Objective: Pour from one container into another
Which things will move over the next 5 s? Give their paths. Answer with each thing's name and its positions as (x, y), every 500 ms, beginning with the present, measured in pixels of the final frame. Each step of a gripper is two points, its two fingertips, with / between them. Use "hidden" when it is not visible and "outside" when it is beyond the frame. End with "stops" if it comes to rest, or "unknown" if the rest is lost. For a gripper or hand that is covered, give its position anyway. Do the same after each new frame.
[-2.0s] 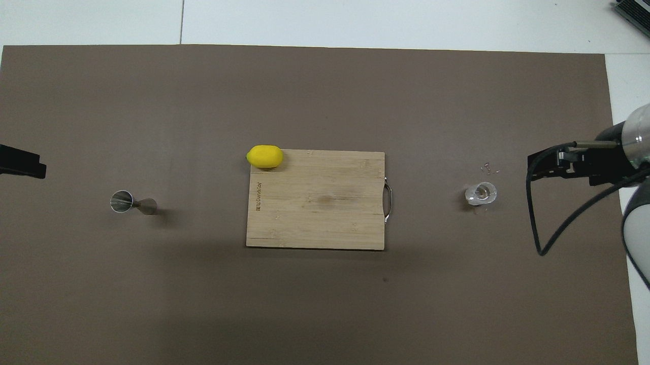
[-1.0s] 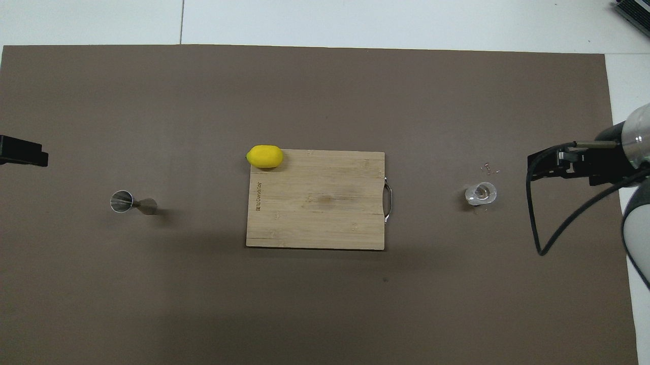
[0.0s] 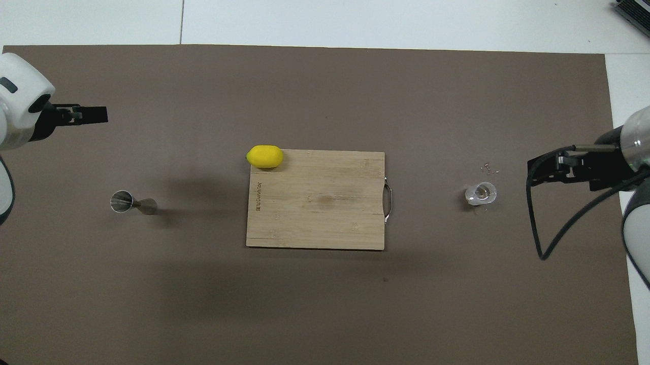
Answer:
robot's left gripper: (101, 112)/(52, 112) (125, 139)/(80, 138) (136, 151)/(91, 146) (120, 166)/(93, 149) (107, 183)/(101, 152) (112, 192)/(117, 154) (100, 207)/(105, 167) (112, 219)/(116, 179) (119, 227)/(123, 188) (122, 227)/(125, 190) (127, 218)/(129, 198)

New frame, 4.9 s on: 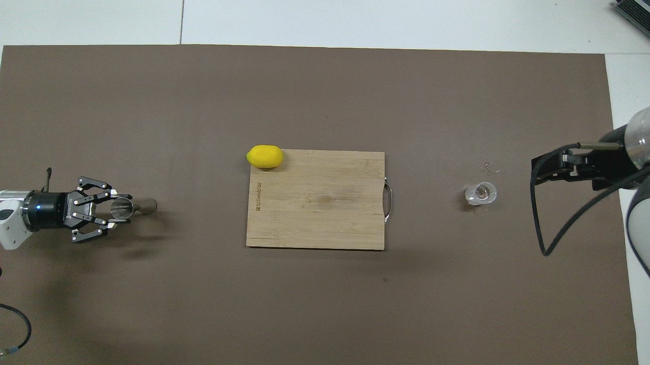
steel jigger: (132, 208) (146, 203) (175, 200) (227, 204) (291, 207) (319, 201) (327, 201) (326, 198) (324, 192) stops
robot's left gripper: (127, 219)/(129, 197) (131, 217)/(133, 196) (169, 203)/(173, 182) (221, 214)/(225, 193) (296, 214)/(295, 193) (325, 207)/(320, 187) (334, 207)/(327, 187) (332, 205)/(324, 184) (310, 202)/(294, 167) (270, 199)/(259, 163) (217, 204)/(212, 166)
robot's right gripper: (593, 183)/(535, 179) (593, 183)/(535, 179) (593, 183)/(535, 179) (593, 183)/(535, 179) (595, 174)/(538, 169) (596, 170)/(542, 161) (578, 176)/(532, 151) (542, 186)/(515, 144) (528, 199)/(515, 156) (518, 212)/(510, 173) (512, 209)/(505, 172)

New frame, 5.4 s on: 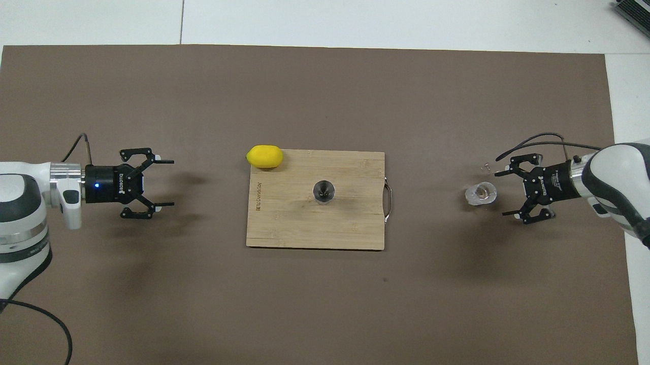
clear shot glass: (480, 194) (480, 194) (480, 194) (480, 193) (480, 191) (469, 184) (432, 179) (394, 176) (368, 176) (352, 180) (340, 184)
robot's left gripper: (172, 200)/(171, 162) (109, 187)/(115, 150) (74, 173)/(85, 134) (78, 173)/(89, 128) (89, 172)/(90, 123) (76, 177)/(46, 143) (75, 167)/(29, 154) (60, 163)/(6, 162) (60, 164)/(5, 163) (60, 161)/(5, 160) (71, 161)/(16, 159)
robot's right gripper: (504, 212)/(497, 176) (494, 211)/(488, 176) (488, 211)/(482, 177) (482, 207)/(479, 180) (479, 202)/(477, 183) (468, 194)/(466, 175) (428, 190)/(428, 170) (391, 188)/(392, 168) (365, 190)/(367, 169) (355, 193)/(356, 171) (352, 192)/(350, 170)

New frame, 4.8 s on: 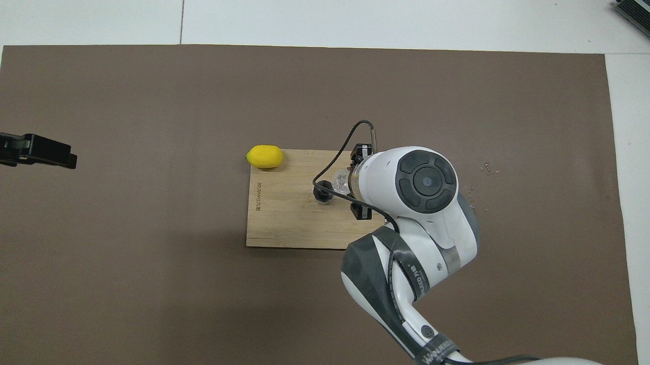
clear shot glass: (342, 182) (337, 186) (335, 188) (335, 188) hidden hidden hidden hidden (338, 182) (353, 180) (391, 174)
robot's left gripper: (69, 161)/(14, 159) (67, 161)/(11, 159) (53, 160)/outside (50, 161)/outside (45, 162)/outside stops
robot's right gripper: (352, 192)/(352, 171) (350, 195)/(347, 173) (352, 193)/(347, 172) (352, 193)/(347, 172) (350, 193)/(345, 172) (348, 195)/(342, 173) (350, 193)/(343, 172) (350, 193)/(346, 172) (347, 197)/(345, 175) (358, 191)/(358, 170) (393, 185)/(393, 165)

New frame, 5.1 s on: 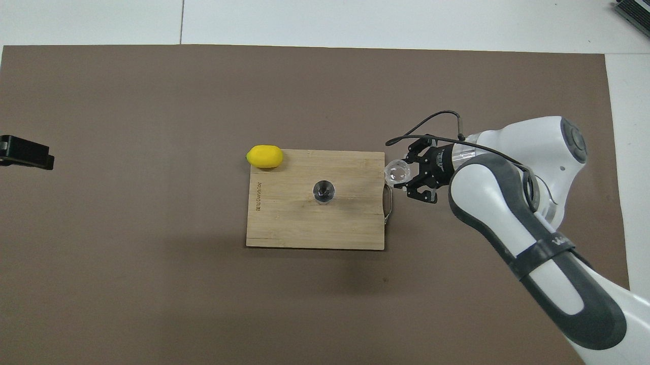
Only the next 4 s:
clear shot glass: (397, 173) (439, 182) (457, 191) (461, 195) stops
robot's right gripper: (398, 186)/(398, 166) (439, 193)/(438, 174) (460, 200)/(458, 182) (461, 208)/(460, 186) (473, 208)/(472, 172) (493, 211)/(479, 177) (513, 208)/(480, 193) (542, 183)/(497, 176) (575, 169)/(521, 161)

